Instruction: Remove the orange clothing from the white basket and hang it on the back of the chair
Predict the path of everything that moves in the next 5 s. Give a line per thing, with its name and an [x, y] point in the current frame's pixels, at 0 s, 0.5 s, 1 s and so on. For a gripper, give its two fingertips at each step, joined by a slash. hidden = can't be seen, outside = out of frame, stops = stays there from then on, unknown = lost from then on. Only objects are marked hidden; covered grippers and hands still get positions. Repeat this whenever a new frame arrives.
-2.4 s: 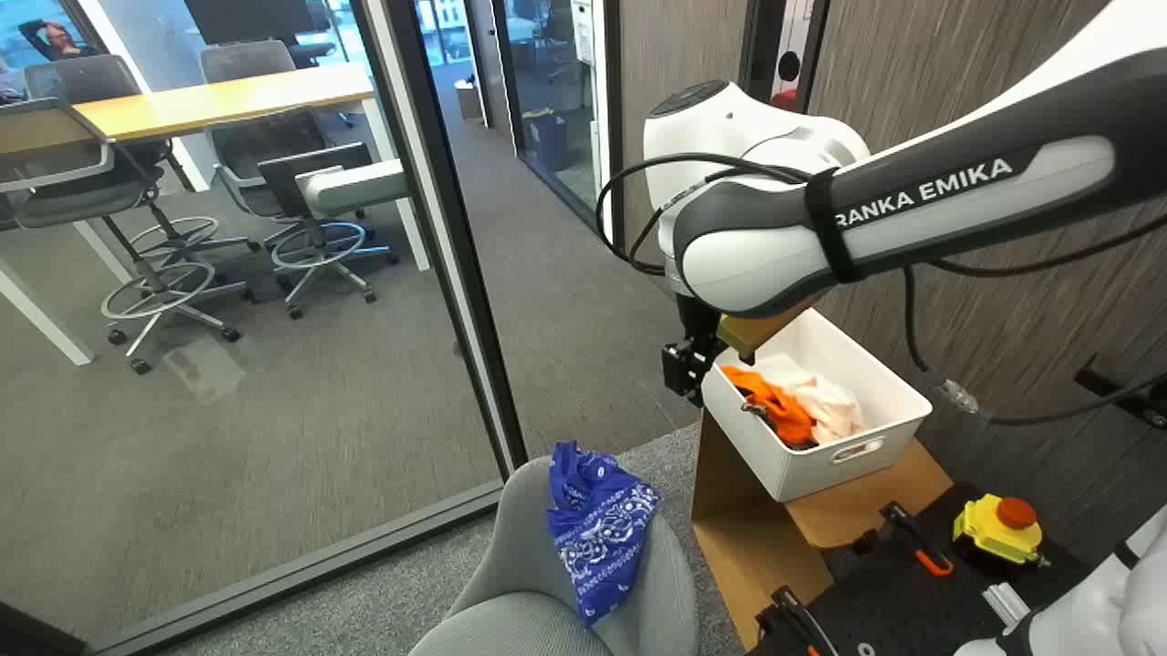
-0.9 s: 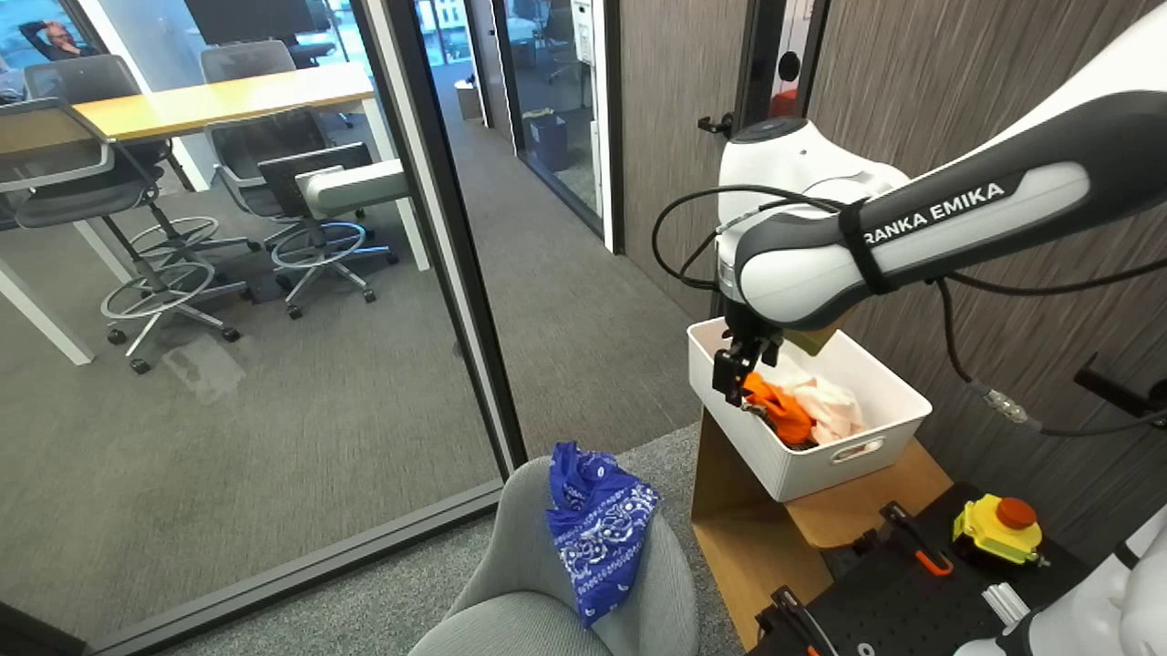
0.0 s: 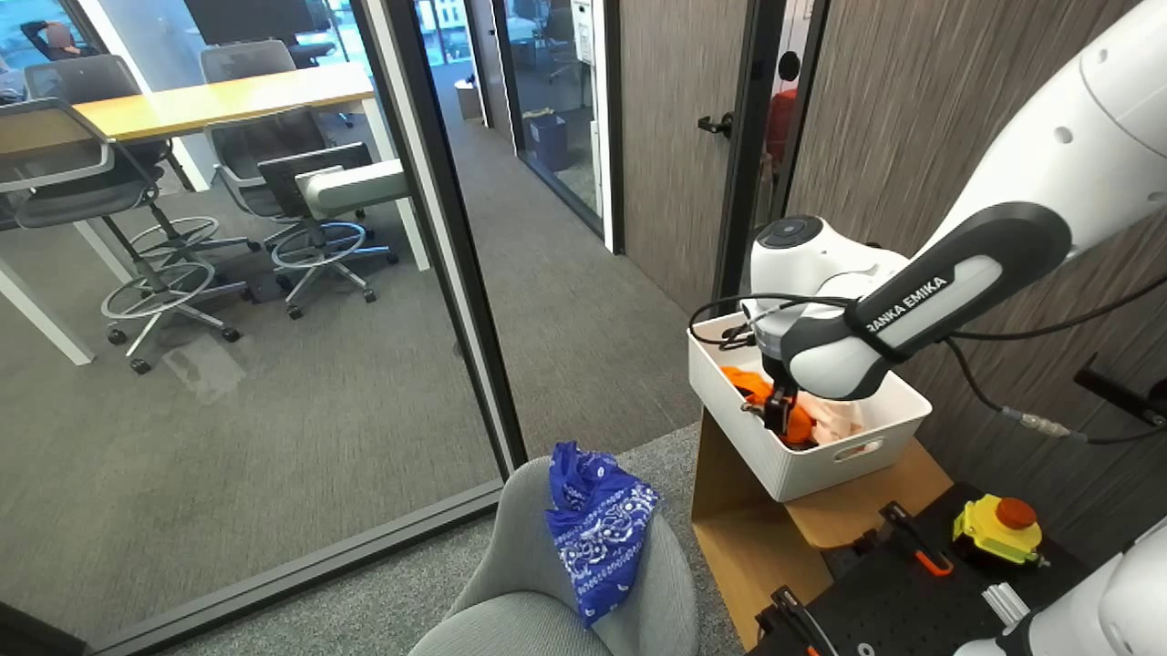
gripper: [797, 389]/[781, 431] [808, 396]/[794, 436] [802, 392]/[786, 428] [792, 393]/[775, 428] [789, 391]/[772, 425] [789, 391]/[771, 425] [789, 391]/[771, 424] [777, 395]/[769, 411] [778, 411]/[777, 413] [780, 413]/[779, 415] [803, 417]/[802, 419]

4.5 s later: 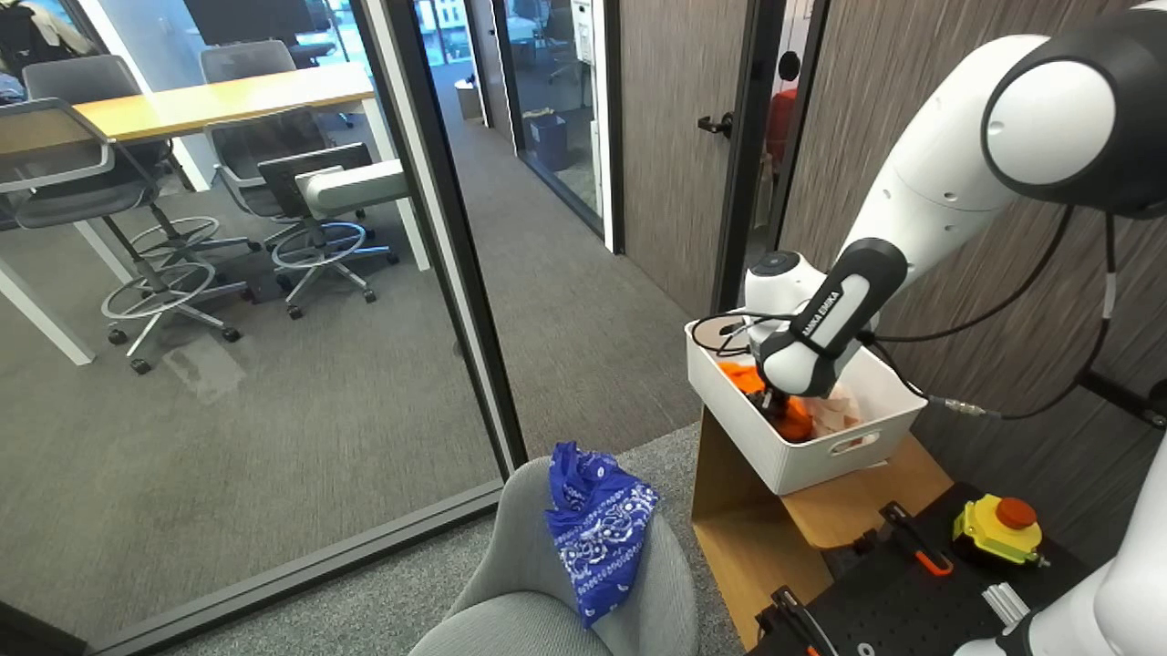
orange cloth: [771, 403] [778, 401] [793, 399] [782, 373] [734, 368] [732, 407] [744, 476] [736, 528] [729, 542] [701, 516] [668, 508]
gripper: [780, 413]/[779, 415] [805, 417]/[804, 419] [822, 389]/[821, 391] [795, 340]/[795, 341] [755, 313]/[755, 314] [740, 364]/[740, 364] [753, 438]/[752, 439] [733, 495]/[731, 496] [724, 513]/[723, 515] [704, 485]/[702, 486] [658, 479]/[655, 479]

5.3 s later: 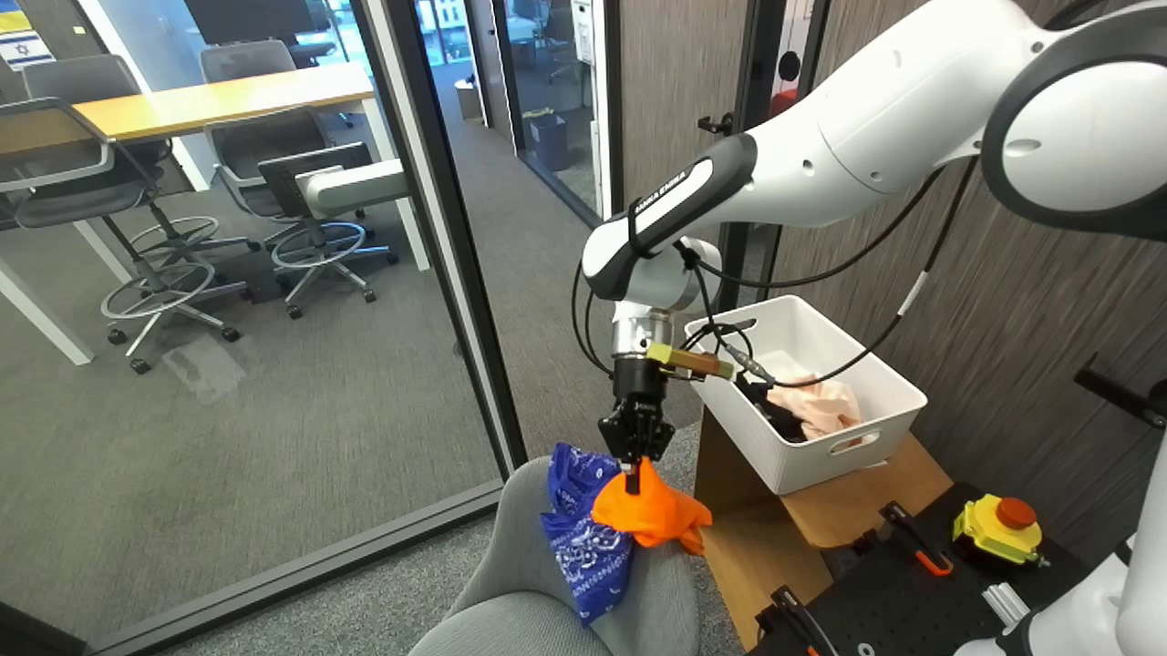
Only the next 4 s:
orange cloth: [651, 510] [641, 528] [641, 537] stops
gripper: [640, 493]/[637, 493] [620, 525]/[617, 525] [617, 539]/[614, 540] [621, 539]/[611, 541] [634, 530]/[598, 537] [664, 471]/[624, 495] [717, 405]/[678, 437] [802, 340]/[756, 368] [958, 269]/[921, 302]

